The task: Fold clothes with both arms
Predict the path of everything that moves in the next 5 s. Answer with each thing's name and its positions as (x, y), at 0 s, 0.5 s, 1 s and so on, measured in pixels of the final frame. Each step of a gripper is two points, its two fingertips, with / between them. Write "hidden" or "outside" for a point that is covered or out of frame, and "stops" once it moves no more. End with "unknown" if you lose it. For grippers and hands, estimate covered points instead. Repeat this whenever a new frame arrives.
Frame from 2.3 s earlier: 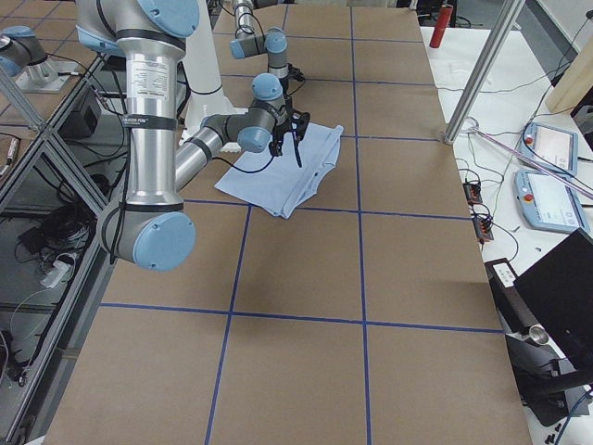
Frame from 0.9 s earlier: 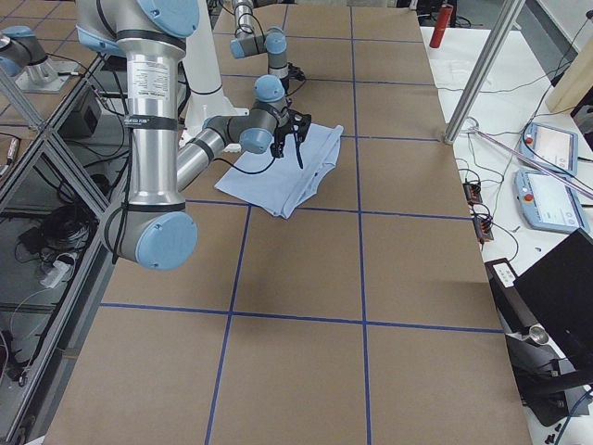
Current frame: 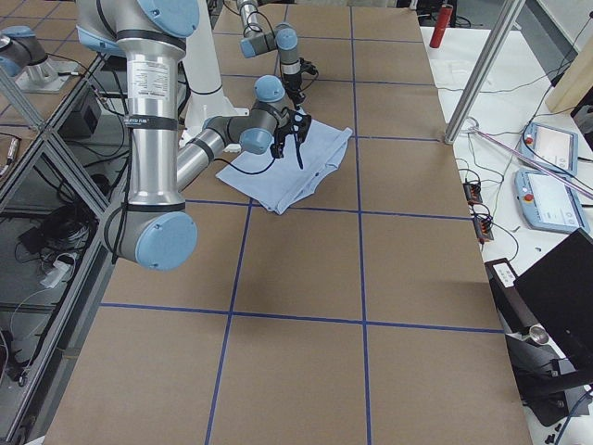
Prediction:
light blue garment: (284, 160) (305, 150) (324, 143) (336, 139) (343, 137) (348, 135) stops
robot's left gripper: (299, 109)/(299, 109) (331, 103)/(331, 103) (362, 105)/(362, 105) (386, 107)/(386, 108) (400, 104)/(400, 104) (401, 100)/(406, 105) (396, 91)/(402, 99) (380, 80)/(386, 89) (371, 72)/(375, 80) (368, 74)/(372, 83) (366, 76)/(370, 84)
robot's right gripper: (290, 135)/(282, 156) (290, 136)/(282, 158) (291, 138)/(283, 159) (292, 139)/(284, 160) (294, 137)/(286, 158) (295, 140)/(287, 160) (304, 140)/(297, 160) (312, 132)/(310, 151) (301, 131)/(305, 145) (297, 140)/(302, 152) (294, 144)/(300, 155)

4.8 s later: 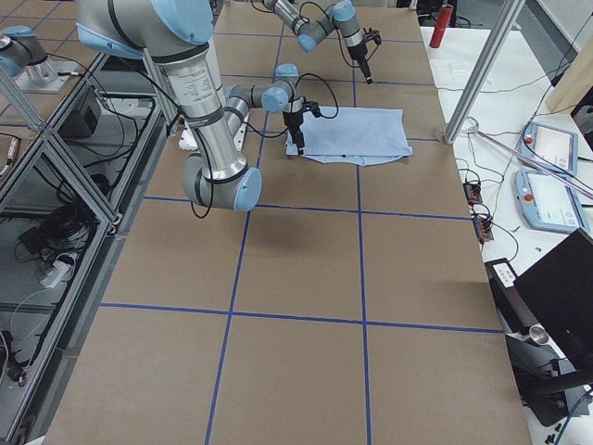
robot's left gripper: (366, 75)/(370, 84) (366, 76)/(369, 85) (366, 76)/(369, 85) (365, 77)/(369, 85) (365, 78)/(368, 86) (365, 78)/(368, 87) (365, 78)/(368, 87) (348, 83)/(351, 90) (317, 95)/(324, 101) (295, 98)/(304, 107) (289, 102)/(298, 111)
robot's right gripper: (295, 144)/(301, 155) (293, 146)/(298, 156) (292, 149)/(298, 160) (295, 152)/(300, 162) (299, 157)/(305, 167) (304, 164)/(310, 173) (313, 155)/(320, 167) (316, 137)/(323, 150) (305, 123)/(309, 139) (302, 120)/(303, 137) (302, 121)/(303, 138)

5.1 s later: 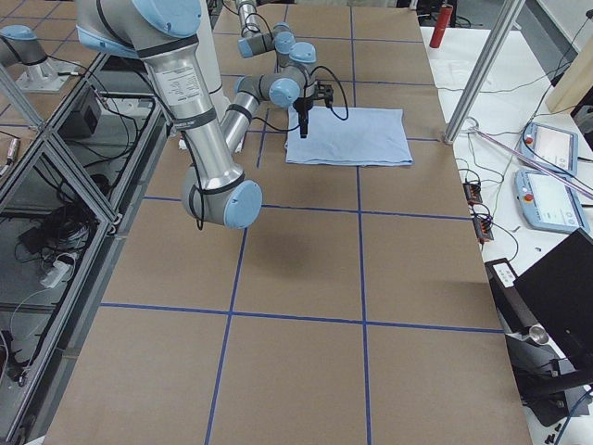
robot's right gripper: (302, 121)/(303, 138) (303, 120)/(303, 137) (303, 120)/(304, 137) (303, 120)/(304, 137) (303, 121)/(303, 138) (298, 121)/(291, 137) (290, 128)/(278, 142) (294, 136)/(281, 149) (296, 139)/(282, 150) (296, 142)/(282, 154) (295, 144)/(281, 155)

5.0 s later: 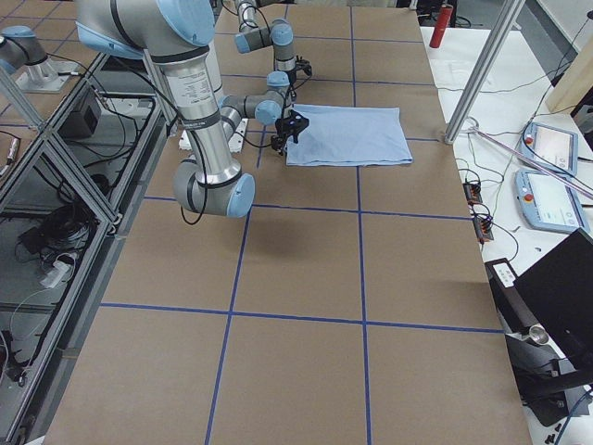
light blue garment: (347, 136) (347, 136) (347, 136) (346, 137) (345, 138) (334, 136) (322, 135) (310, 133) (314, 133) (321, 134) (327, 135)
robot's left gripper: (291, 108)/(291, 108) (291, 108)/(291, 108) (291, 108)/(291, 108) (291, 108)/(291, 108) (291, 108)/(291, 108) (291, 108)/(291, 108) (284, 101)/(284, 102) (265, 86)/(265, 86) (266, 92)/(266, 92) (300, 90)/(300, 90) (329, 100)/(329, 100)
robot's right gripper: (295, 144)/(281, 155) (294, 144)/(280, 156) (293, 147)/(280, 157) (292, 148)/(282, 156) (291, 150)/(287, 152) (291, 145)/(290, 146) (283, 138)/(282, 139) (258, 124)/(257, 125) (271, 128)/(270, 129) (304, 128)/(303, 128) (328, 131)/(327, 132)

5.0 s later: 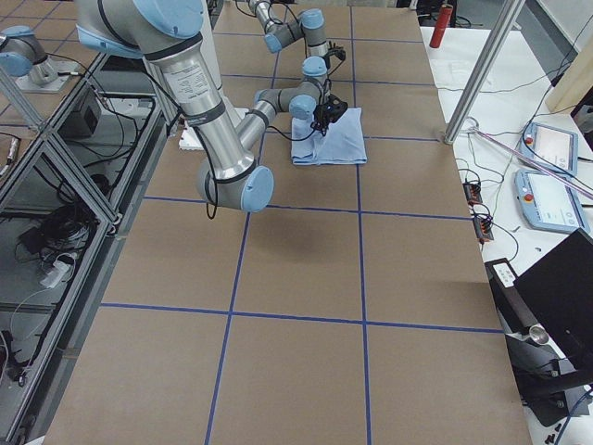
light blue garment: (327, 135) (332, 137) (342, 139) stops
robot's left gripper: (328, 99)/(328, 100) (342, 100)/(343, 100) (359, 101)/(359, 102) (364, 96)/(370, 102) (364, 91)/(370, 98) (362, 79)/(367, 85) (360, 76)/(365, 81) stops
robot's right gripper: (327, 131)/(326, 132) (342, 131)/(341, 132) (358, 141)/(357, 142) (379, 141)/(370, 151) (375, 129)/(364, 143) (352, 131)/(343, 143) (345, 136)/(340, 148) (350, 143)/(348, 155) (356, 148)/(355, 160) (359, 150)/(359, 161) (362, 147)/(363, 159)

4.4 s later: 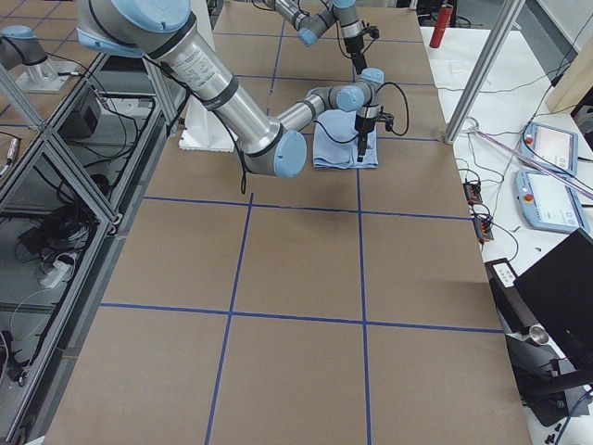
robot's left gripper: (360, 75)/(365, 81) (360, 75)/(365, 81) (360, 75)/(365, 81) (360, 76)/(365, 81) (360, 76)/(365, 81) (354, 71)/(358, 76) (356, 44)/(357, 52) (363, 5)/(360, 16) outside outside outside
robot's right gripper: (359, 151)/(359, 162) (362, 147)/(362, 159) (364, 149)/(365, 161) (372, 157)/(374, 168) (378, 158)/(381, 170) (387, 150)/(389, 163) (390, 174)/(396, 192) (372, 220)/(379, 246) (333, 277)/(339, 310) (312, 294)/(314, 329) (303, 302)/(302, 337)

